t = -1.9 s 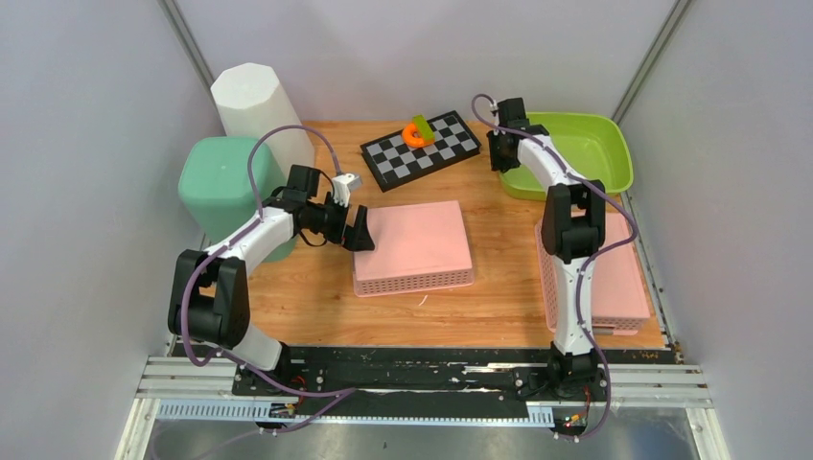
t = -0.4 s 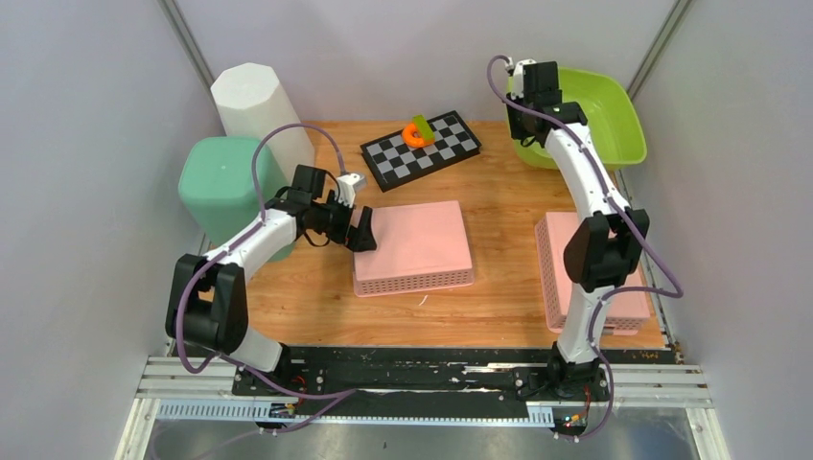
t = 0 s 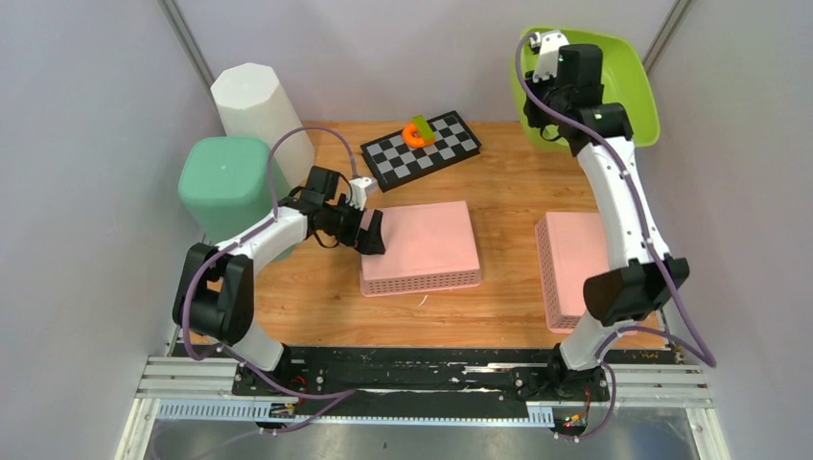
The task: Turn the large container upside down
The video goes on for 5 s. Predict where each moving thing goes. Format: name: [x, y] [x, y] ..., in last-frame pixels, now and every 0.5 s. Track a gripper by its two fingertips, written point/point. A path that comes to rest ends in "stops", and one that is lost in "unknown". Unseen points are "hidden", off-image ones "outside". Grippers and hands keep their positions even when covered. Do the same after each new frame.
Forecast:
large lime green tub: [587, 89] [554, 99] [534, 114] [487, 134] [406, 186] [353, 228] [347, 243] [339, 249] stops
pink perforated basket: [419, 248] [443, 244] [473, 245] stops
robot's left gripper: [362, 238]/[385, 250] [389, 226]/[415, 235] [421, 227]/[446, 239] [367, 177]/[395, 194] [239, 153]/[279, 151] [210, 147]/[251, 139] [216, 155]/[256, 148] [222, 157]/[261, 150] [232, 156]/[268, 151] [283, 148]/[317, 153] [365, 166]/[394, 188]
robot's right gripper: [526, 109]/[529, 108] [523, 124]/[525, 123] [513, 144]/[515, 143] [481, 164]/[483, 162] [404, 227]/[405, 225] [359, 278]/[359, 275] [354, 297]/[353, 295] [356, 314]/[355, 309] [360, 317]/[358, 305] [430, 263]/[431, 236] [499, 283]/[505, 258]

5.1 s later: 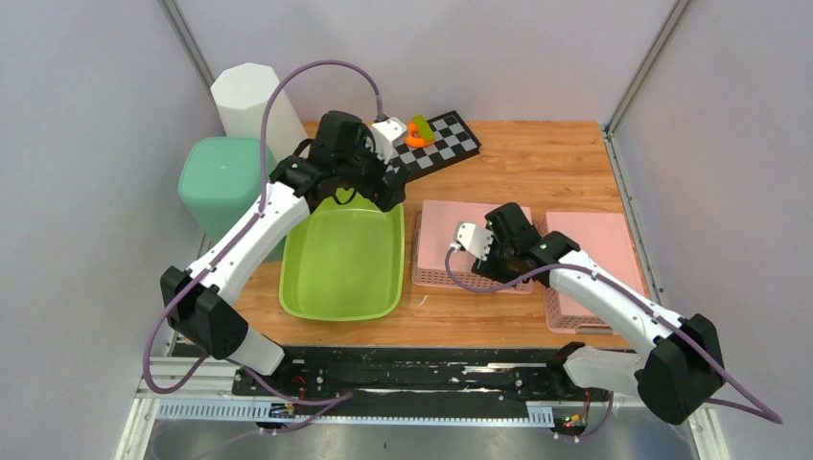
pink perforated basket: [474, 245] [469, 226] [466, 213] [465, 210] [465, 210] [465, 210] [468, 208] [478, 201] [494, 191] [510, 179] [525, 170]
robot's left gripper: [378, 171]/[405, 196] [390, 184]/[415, 208] [398, 194]/[420, 221] [400, 203]/[420, 232] [368, 171]/[396, 197] [326, 174]/[358, 197] [322, 184]/[352, 207] stops
robot's right gripper: [502, 271]/[510, 247] [499, 255]/[509, 233] [503, 229]/[516, 210] [512, 216]/[527, 197] [466, 214]/[480, 194] [422, 232]/[434, 212] [423, 233]/[436, 214] [436, 223]/[450, 206] [454, 210]/[469, 194] [468, 197]/[485, 183] [483, 184]/[501, 173]

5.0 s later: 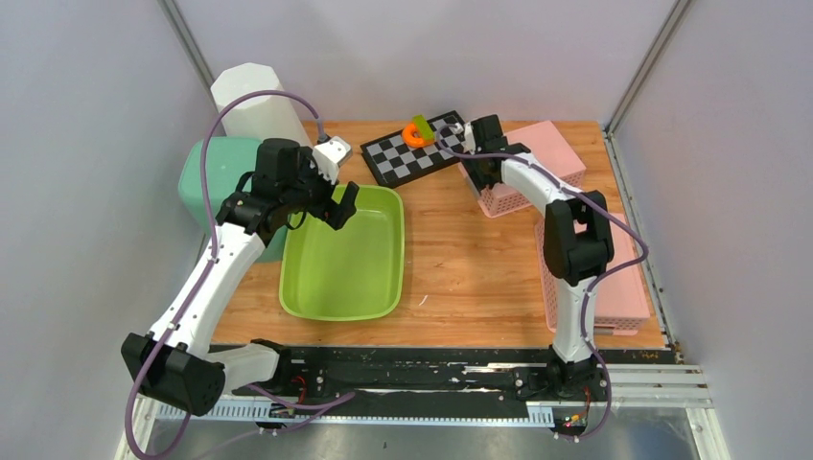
pink perforated basket: [526, 169] [540, 163] [550, 155] [550, 150] [549, 150] [547, 150] [546, 150] [547, 151] [550, 155] stops
robot's right gripper: [484, 183]/[502, 172] [499, 174]/[519, 166] [507, 163]/[527, 157] [505, 153]/[525, 150] [497, 149]/[521, 149] [564, 109]/[589, 115] [591, 148]/[610, 157] [594, 157]/[613, 166] [596, 166]/[616, 174] [603, 160]/[623, 168] [605, 159]/[625, 166]

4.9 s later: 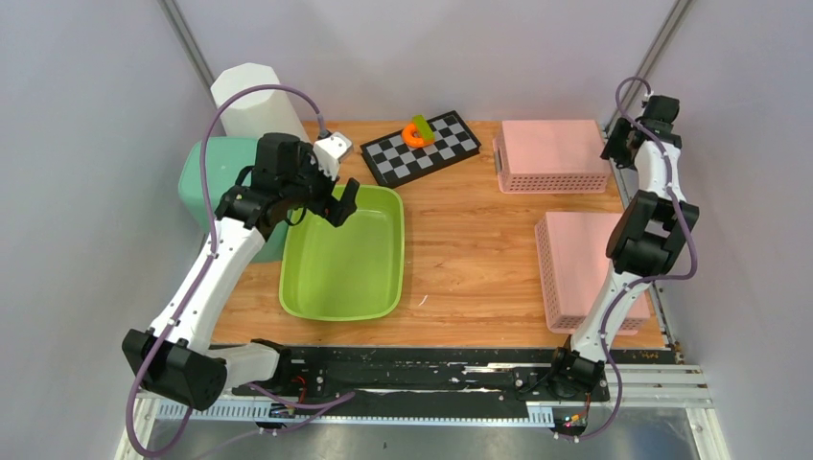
large lime green tub: [342, 253] [342, 253] [342, 253] [342, 253] [342, 253] [342, 253] [342, 253] [342, 253] [342, 253] [344, 254] [393, 247]
robot's left gripper: [326, 183]/[356, 206] [326, 184]/[356, 207] [327, 184]/[357, 208] [328, 184]/[357, 208] [329, 188]/[358, 211] [347, 202]/[372, 230] [337, 218]/[359, 251] [327, 222]/[350, 255] stops
robot's right gripper: [606, 158]/[626, 165] [601, 169]/[621, 175] [604, 169]/[624, 175] [604, 171]/[624, 176] [604, 165]/[625, 172] [552, 140]/[577, 139] [446, 219]/[453, 193] [416, 272]/[404, 247] [408, 297]/[391, 281] [403, 298]/[395, 290] [413, 305]/[411, 303]

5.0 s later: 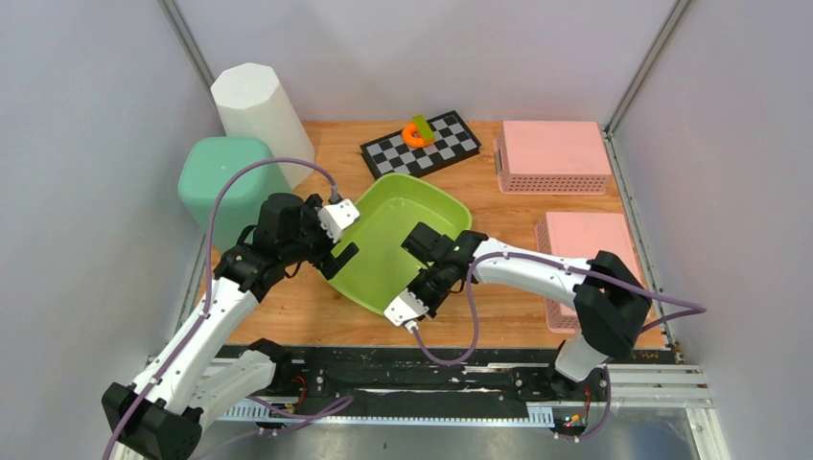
large lime green tub: [398, 247] [419, 252] [433, 257] [434, 265] [438, 263] [442, 269] stops
robot's left gripper: [326, 224]/[350, 256] [327, 224]/[351, 256] [331, 209]/[352, 247] [343, 216]/[356, 258] [358, 228]/[361, 273] [365, 237]/[364, 270] [364, 258]/[363, 271] [365, 268]/[365, 270] [366, 265]/[366, 266] [364, 262]/[364, 263] [361, 259]/[362, 259]
robot's right gripper: [416, 307]/[413, 304] [428, 316]/[427, 314] [429, 318]/[428, 316] [419, 314]/[418, 312] [412, 292]/[411, 290] [408, 291]/[407, 290] [401, 280]/[400, 279] [400, 276]/[400, 274] [402, 270]/[400, 264] [428, 221]/[427, 211] [495, 210]/[498, 185]

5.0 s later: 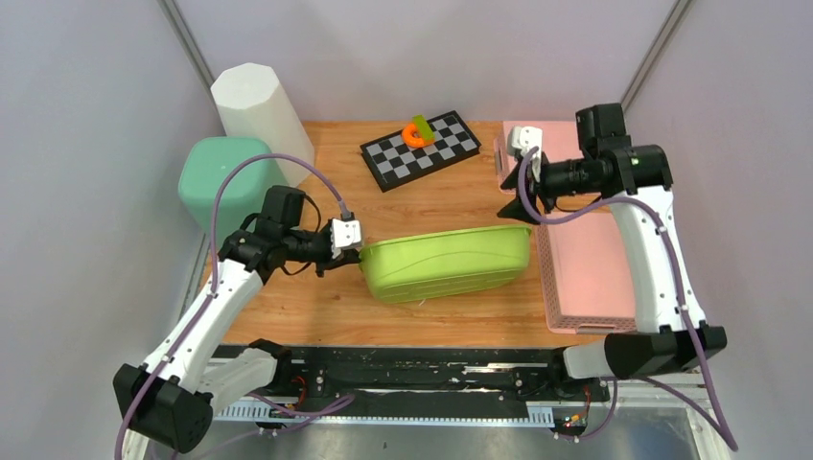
large lime green tub: [446, 264] [445, 261] [443, 260] [442, 259] [439, 253] [436, 250] [435, 247] [431, 255] stops
robot's left gripper: [361, 259]/[362, 259] [362, 255]/[362, 256] [361, 253]/[362, 253] [360, 250]/[360, 250] [360, 243]/[360, 244] [355, 236]/[355, 236] [355, 228]/[355, 229] [354, 224]/[354, 224] [355, 221]/[355, 221] [352, 218]/[353, 218] [339, 204]/[356, 216]
robot's right gripper: [497, 213]/[500, 188] [544, 219]/[549, 197] [527, 236]/[527, 223] [524, 234]/[523, 231] [522, 225]/[522, 225] [516, 223]/[516, 223] [512, 220]/[512, 220] [509, 227]/[509, 227] [505, 224]/[505, 224] stops

